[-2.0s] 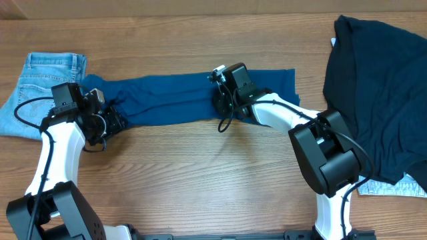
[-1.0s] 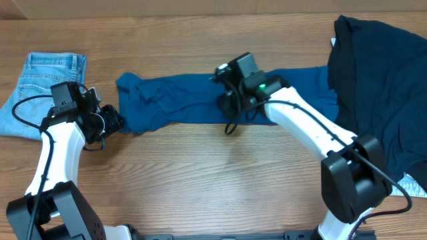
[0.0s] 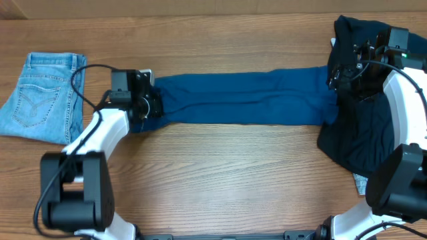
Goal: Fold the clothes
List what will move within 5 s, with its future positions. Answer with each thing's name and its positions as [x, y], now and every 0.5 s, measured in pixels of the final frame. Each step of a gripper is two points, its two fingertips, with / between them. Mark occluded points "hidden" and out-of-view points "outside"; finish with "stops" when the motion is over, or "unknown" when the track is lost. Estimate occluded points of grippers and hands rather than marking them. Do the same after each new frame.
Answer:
blue garment: [230, 98] [218, 100] [213, 101] [214, 102] [219, 107] [237, 105] [204, 108] stops
robot's left gripper: [158, 103]/[160, 103] [137, 117]/[138, 116] [135, 118]/[138, 116] [135, 119]/[139, 117] [128, 123]/[154, 113] [119, 115]/[146, 105] [120, 118]/[147, 108] stops
robot's right gripper: [326, 87]/[351, 93] [325, 90]/[350, 96] [302, 105]/[322, 108] [300, 106]/[300, 106] [323, 101]/[323, 101] [340, 91]/[341, 91] [250, 106]/[251, 105] [233, 106]/[238, 103] [239, 106]/[244, 103] [241, 121]/[249, 117] [252, 118]/[259, 115]

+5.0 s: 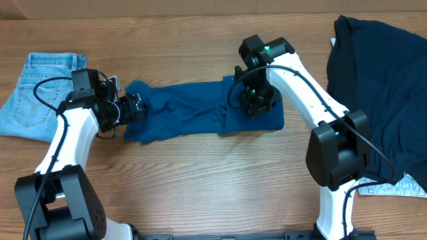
blue garment: [206, 107] [206, 107] [206, 107] [203, 107] [182, 105] [162, 102] [164, 103] [169, 104] stops
robot's left gripper: [120, 119]/[147, 109] [120, 120]/[147, 110] [124, 110]/[149, 103] [139, 107]/[148, 105] [103, 107]/[104, 106] [82, 89]/[82, 89] [175, 83]/[186, 85] [165, 85]/[173, 86] [113, 107]/[131, 101] [129, 119]/[147, 114] [132, 115]/[149, 114]
robot's right gripper: [251, 120]/[258, 116] [312, 101]/[331, 103] [328, 101]/[347, 107] [327, 103]/[346, 109] [327, 104]/[346, 110] [324, 105]/[343, 111] [306, 108]/[324, 111] [285, 108]/[297, 110] [235, 124]/[248, 120] [209, 117]/[222, 109] [207, 108]/[219, 104]

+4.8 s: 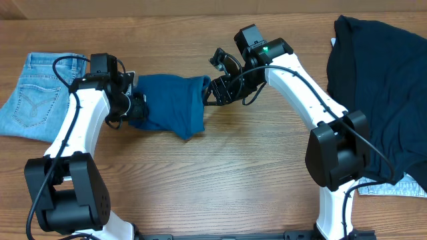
blue garment: [169, 104] [169, 104] [170, 102] [171, 99] [172, 100] [171, 102] [168, 109] [165, 111] stops
robot's left gripper: [131, 115]/[148, 112] [136, 116]/[153, 115] [133, 121]/[151, 120] [130, 113]/[146, 116] [137, 113]/[151, 120] [142, 133]/[142, 133] [144, 149]/[147, 150] [142, 125]/[150, 126] [164, 105]/[167, 105] [158, 106]/[162, 106] [151, 108]/[156, 109]
robot's right gripper: [207, 109]/[218, 104] [197, 120]/[209, 116] [200, 109]/[203, 108] [202, 108]/[205, 106] [202, 108]/[205, 107] [202, 107]/[205, 106] [194, 99]/[202, 98] [207, 92]/[219, 89] [181, 97]/[188, 97] [173, 121]/[179, 122] [178, 127]/[185, 129]

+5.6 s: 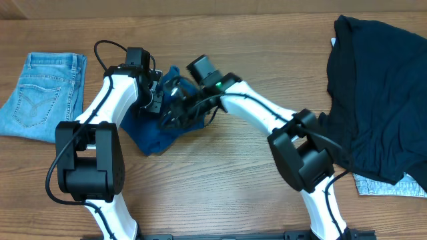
blue garment: [162, 112] [157, 113] [157, 114] [157, 114] [157, 114] [158, 114] [163, 121] [165, 131] [164, 135] [166, 135] [168, 134]
robot's left gripper: [149, 109]/[154, 110] [135, 106]/[143, 106] [116, 100]/[126, 98] [116, 106]/[127, 104] [114, 104]/[129, 101] [122, 79]/[141, 85] [153, 108]/[153, 109] [142, 134]/[154, 129] [142, 134]/[156, 128] [152, 129]/[162, 125] [159, 128]/[166, 126]
robot's right gripper: [161, 132]/[167, 131] [151, 136]/[157, 134] [146, 138]/[152, 136] [157, 155]/[163, 154] [174, 143]/[184, 137] [208, 126]/[221, 121] [208, 126]/[221, 122] [209, 125]/[221, 120] [202, 140]/[211, 137] [202, 145]/[211, 141] [198, 140]/[207, 137]

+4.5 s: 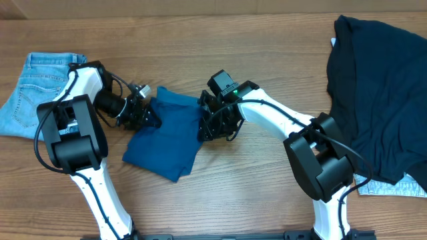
blue garment: [166, 135] [168, 134] [169, 135] [171, 138] [145, 115] [95, 97] [64, 93] [41, 93] [30, 108] [28, 112] [27, 114]
robot's left gripper: [152, 129]/[162, 125] [159, 128]/[166, 126] [162, 130]/[171, 129] [167, 134]/[169, 134] [134, 106]/[137, 106] [90, 92]/[94, 93] [48, 84]/[53, 84] [24, 92]/[30, 91] outside/[29, 91] [19, 98]/[19, 97] [92, 84]/[92, 84]
robot's right gripper: [202, 145]/[211, 141] [198, 140]/[207, 137] [198, 141]/[207, 137] [199, 142]/[207, 138] [248, 87]/[259, 86] [272, 89]/[283, 88] [272, 91]/[283, 90] [272, 93]/[283, 92] [272, 94]/[283, 92] [271, 94]/[284, 92] [271, 77]/[304, 71]

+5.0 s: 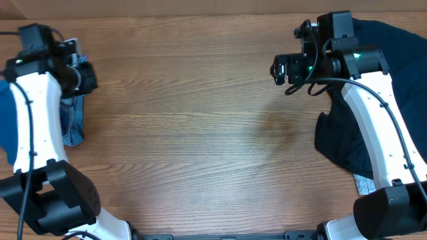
robot's left gripper: [92, 84]/[92, 84] [119, 86]/[153, 84] [98, 90]/[141, 90] [110, 147]/[148, 141] [119, 146]/[152, 136] [126, 153]/[157, 143] [129, 159]/[159, 148] [129, 159]/[159, 148] [129, 159]/[159, 148] [128, 159]/[159, 148] [105, 165]/[140, 154]
robot's right gripper: [271, 77]/[304, 71] [272, 74]/[305, 69] [285, 85]/[322, 81] [303, 145]/[343, 140] [303, 150]/[343, 145] [308, 150]/[349, 145] [306, 147]/[345, 141] [294, 140]/[330, 134] stops

